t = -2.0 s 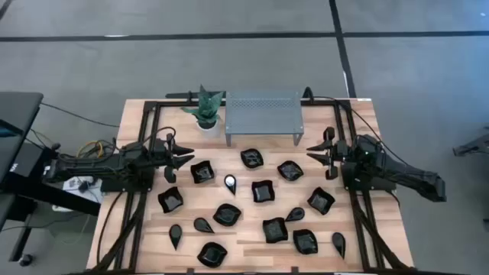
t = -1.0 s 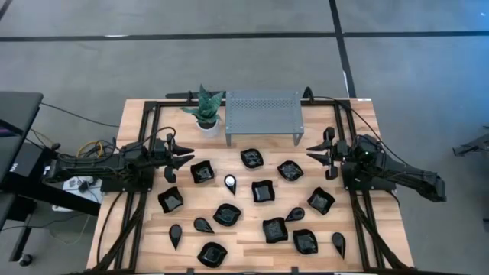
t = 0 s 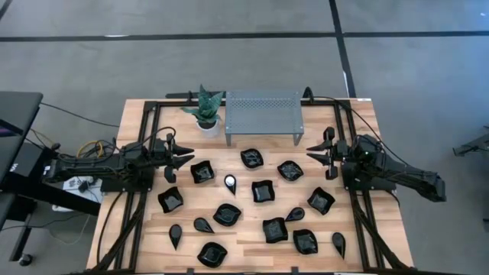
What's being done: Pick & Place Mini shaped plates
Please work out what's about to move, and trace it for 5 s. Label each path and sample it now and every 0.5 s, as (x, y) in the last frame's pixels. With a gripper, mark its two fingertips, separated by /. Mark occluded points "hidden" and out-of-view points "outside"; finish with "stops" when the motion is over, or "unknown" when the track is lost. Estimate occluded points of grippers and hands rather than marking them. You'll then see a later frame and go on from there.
black teardrop dish: (231, 183) (231, 183) (231, 183) (231, 183) (231, 183) (231, 183) (231, 183) (231, 183) (231, 182) (231, 180) (241, 151)
robot's left gripper: (195, 151)/(195, 156) (195, 151)/(195, 156) (195, 151)/(195, 156) (195, 151)/(195, 156) (190, 144)/(190, 149) (206, 154)/(206, 159) (221, 178)/(220, 183) (229, 184)/(227, 191) (229, 185)/(228, 191) (230, 185)/(230, 185) (244, 160)/(244, 160)
robot's right gripper: (306, 154)/(306, 150) (306, 154)/(306, 150) (306, 154)/(306, 150) (306, 154)/(306, 150) (306, 154)/(306, 150) (311, 149)/(311, 145) (314, 142)/(314, 138) (310, 145)/(310, 134) (304, 145)/(304, 135) stops

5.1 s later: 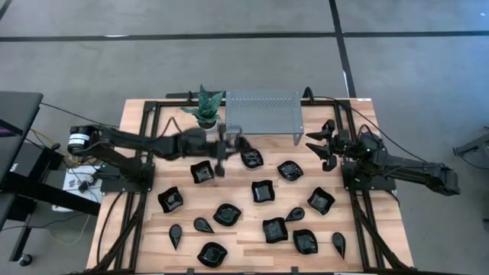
black teardrop dish: (243, 144) (244, 118) (241, 116) stops
robot's left gripper: (245, 148)/(245, 148) (247, 123)/(247, 123) (241, 122)/(241, 122) (241, 122)/(241, 123) (243, 122)/(243, 128) (226, 186)/(224, 193) (207, 228)/(206, 235) (205, 229)/(204, 236) (205, 227)/(205, 234) (207, 223)/(207, 230) (207, 224)/(207, 229)
robot's right gripper: (305, 143)/(305, 134) (304, 144)/(304, 135) (303, 145)/(303, 137) (303, 145)/(303, 137) (303, 145)/(303, 137) (306, 142)/(306, 134) (315, 136)/(316, 127) (294, 146)/(294, 138) (273, 156)/(273, 148) stops

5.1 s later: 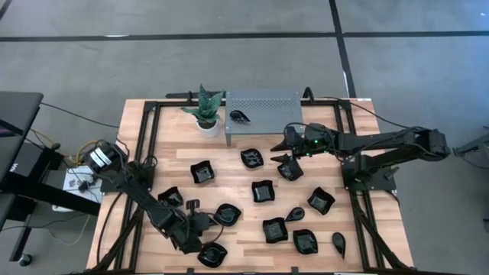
black teardrop dish: (206, 221) (221, 193) (234, 155) (241, 119) (241, 112) stops
robot's left gripper: (207, 224)/(207, 227) (218, 216)/(218, 216) (238, 153)/(238, 154) (244, 122)/(244, 122) (242, 117)/(242, 117) (240, 117)/(240, 119) (244, 121)/(244, 125) (236, 117)/(237, 121) (235, 115)/(235, 119) (236, 117)/(236, 120) (233, 108)/(233, 111)

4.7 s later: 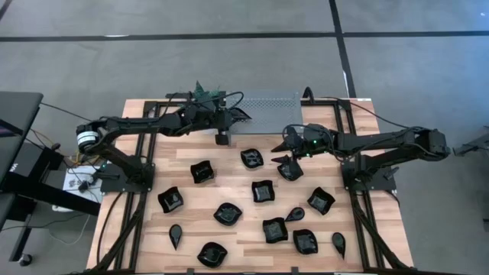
robot's left gripper: (238, 115)/(238, 119) (233, 111)/(233, 112) (231, 110)/(231, 110) (231, 112)/(231, 112) (234, 143)/(234, 145) (214, 202)/(214, 206) (193, 232)/(193, 237) (172, 239)/(171, 244) stops

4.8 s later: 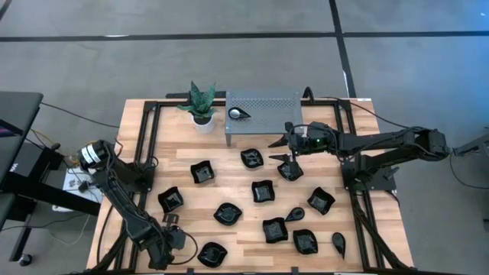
black teardrop dish: (175, 238) hidden hidden hidden (202, 215) (234, 150) (240, 117) stops
robot's left gripper: (175, 242)/(173, 247) (179, 241)/(178, 247) (181, 242)/(181, 243) (189, 237)/(189, 237) (212, 216)/(212, 216) (243, 155)/(243, 155) (245, 114)/(245, 114) (244, 116)/(244, 116) (243, 116)/(243, 116) (246, 114)/(246, 117) (249, 126)/(250, 131)
robot's right gripper: (269, 156)/(268, 147) (269, 156)/(268, 147) (269, 156)/(268, 147) (269, 156)/(268, 147) (268, 155)/(268, 146) (269, 156)/(268, 147) (270, 160)/(269, 151) (270, 165)/(269, 157) stops

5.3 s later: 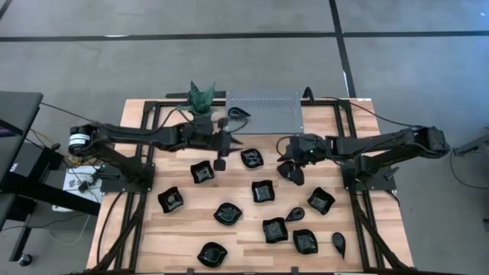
black teardrop dish: (296, 215) (296, 215) (296, 215) (297, 212) (297, 207) (295, 205) (291, 205) (285, 210) stops
robot's left gripper: (243, 146)/(243, 150) (237, 161)/(237, 165) (239, 159)/(238, 163) (239, 159)/(239, 163) (239, 159)/(239, 163) (240, 158)/(239, 163) (241, 158)/(240, 162) (240, 172)/(239, 176) (239, 179)/(237, 183) stops
robot's right gripper: (277, 169)/(277, 161) (275, 179)/(274, 171) (282, 222)/(280, 214) (296, 230)/(294, 222) (296, 224)/(294, 217) (297, 215)/(297, 207) (294, 210)/(294, 207) (283, 213)/(283, 213) (281, 213)/(280, 210) (285, 210)/(285, 201) (287, 210)/(287, 205)

